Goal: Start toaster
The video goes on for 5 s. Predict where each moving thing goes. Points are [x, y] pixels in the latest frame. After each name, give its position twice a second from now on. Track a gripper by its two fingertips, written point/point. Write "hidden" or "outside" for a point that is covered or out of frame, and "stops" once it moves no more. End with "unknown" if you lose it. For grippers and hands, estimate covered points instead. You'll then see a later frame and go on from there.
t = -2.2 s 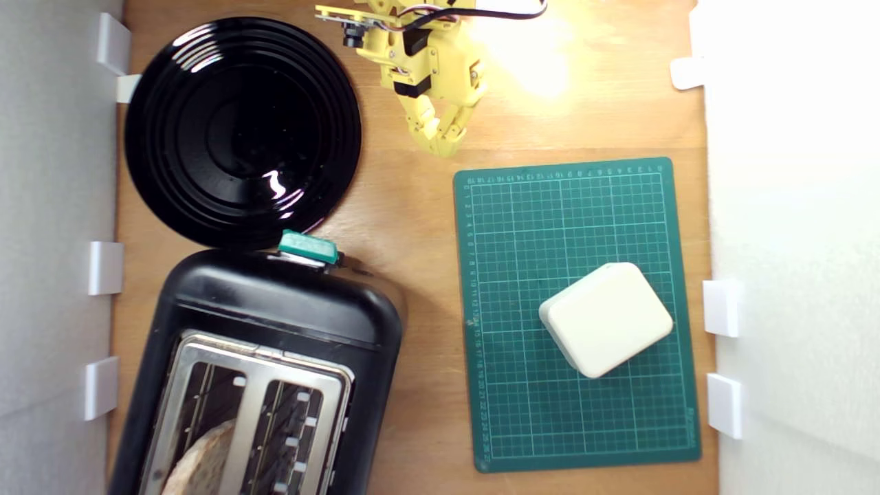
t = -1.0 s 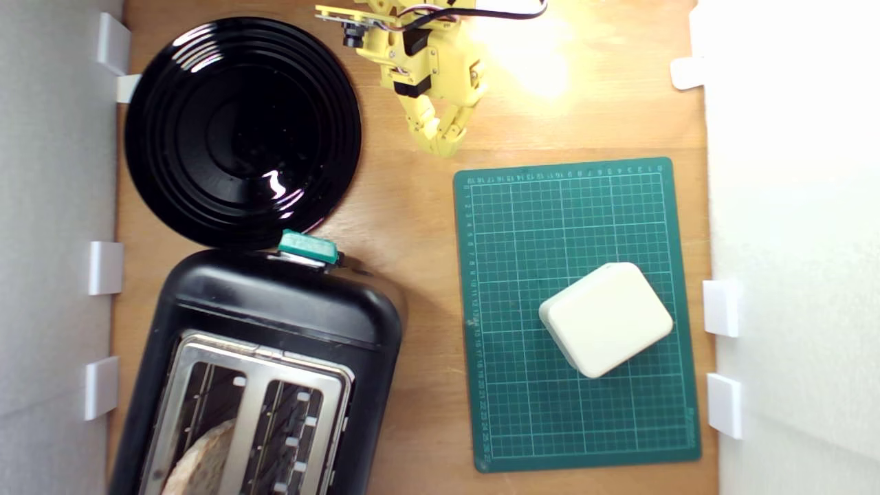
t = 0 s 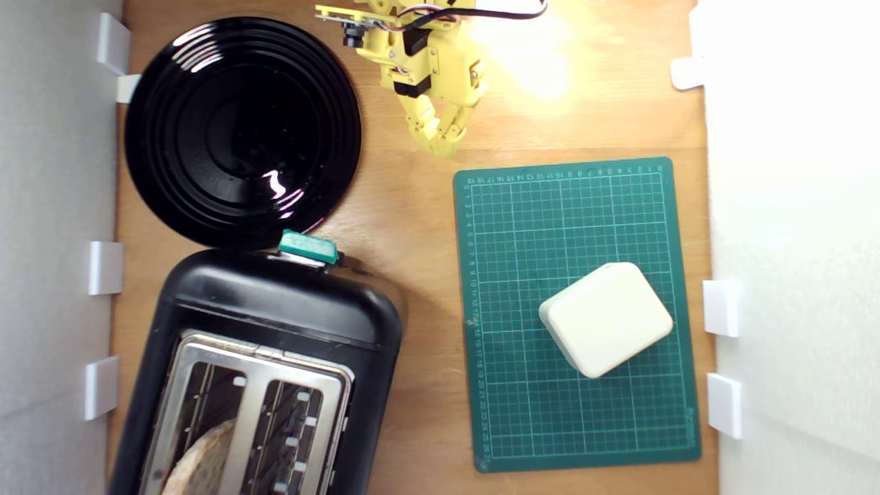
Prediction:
yellow gripper: [435, 151]/[445, 154] [435, 151]/[445, 154] [434, 152]/[445, 154] [432, 153]/[443, 155] [432, 153]/[443, 155] [430, 147]/[441, 150] [423, 146]/[435, 149] [378, 172]/[391, 175] [324, 198]/[339, 203] [297, 227]/[312, 232] [298, 243]/[312, 248]

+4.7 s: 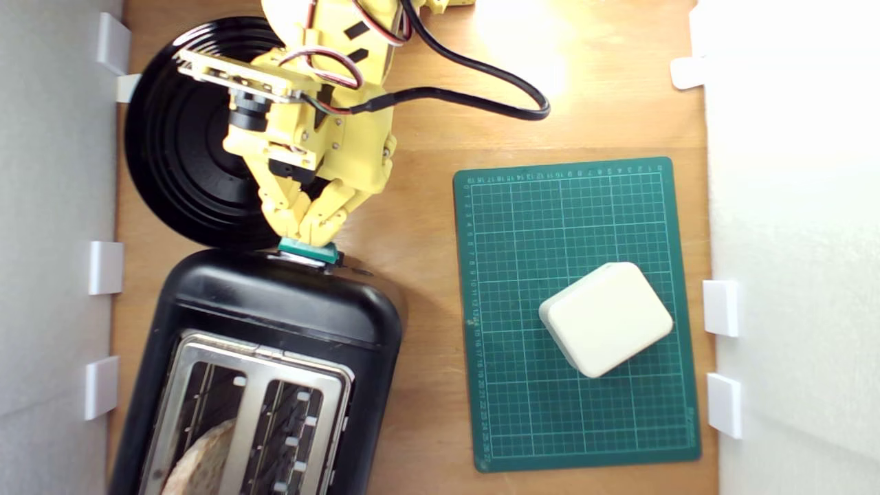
teal toaster lever: [308, 247] [312, 249] [316, 250] [321, 252] [325, 253] [326, 253] hidden hidden hidden [325, 252] [325, 252]
slice of bread: [201, 467] [208, 465] [216, 463] [221, 461] hidden hidden hidden hidden hidden hidden hidden
yellow gripper: [293, 239]/[308, 245] [301, 246]/[315, 250] [309, 252]/[322, 256] [315, 258]/[328, 260] [318, 259]/[331, 262] [319, 260]/[333, 263] [320, 258]/[333, 261] [322, 254]/[334, 258] [323, 253]/[335, 257] [328, 254]/[341, 258] [365, 233]/[381, 236]

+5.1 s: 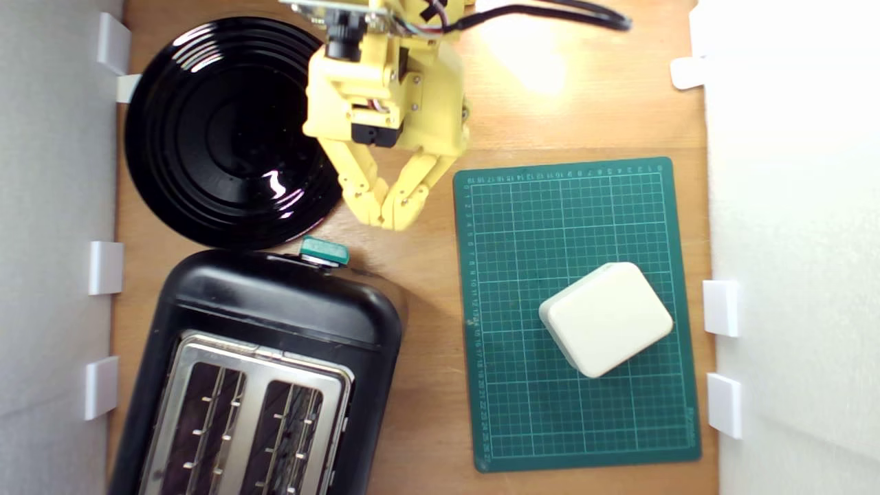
yellow gripper: [377, 226]/[393, 228] [425, 150]/[439, 153] [424, 146]/[435, 148] [445, 144]/[456, 147] [454, 143]/[465, 146] stops

